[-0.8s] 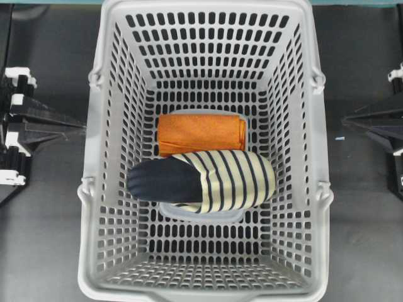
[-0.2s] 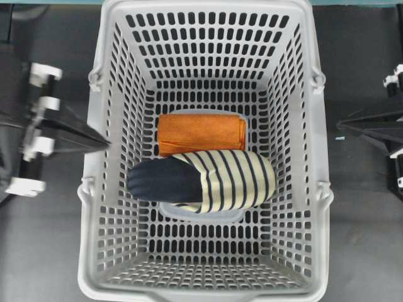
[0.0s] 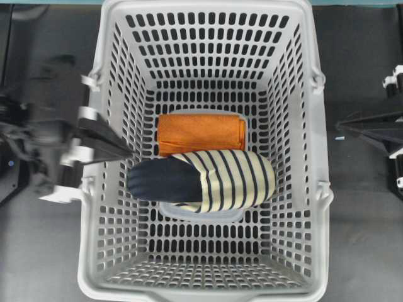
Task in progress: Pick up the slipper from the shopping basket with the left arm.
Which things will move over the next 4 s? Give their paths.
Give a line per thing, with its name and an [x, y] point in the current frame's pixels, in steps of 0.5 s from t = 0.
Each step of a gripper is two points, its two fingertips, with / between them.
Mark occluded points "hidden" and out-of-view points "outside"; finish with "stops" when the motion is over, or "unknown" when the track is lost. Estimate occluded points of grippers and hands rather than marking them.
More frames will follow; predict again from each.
striped slipper with navy insole: [201, 181] [201, 181] [201, 181] [201, 179] [201, 178] [199, 175] [197, 173] [199, 174] [200, 174]
robot's left gripper: [135, 149]/[135, 154] [198, 158]/[197, 189] [220, 162]/[219, 209] [217, 180]/[217, 195] [221, 176]/[221, 184] [212, 158]/[210, 167] [217, 162]/[215, 170] [219, 163]/[217, 171] [221, 164]/[219, 173]

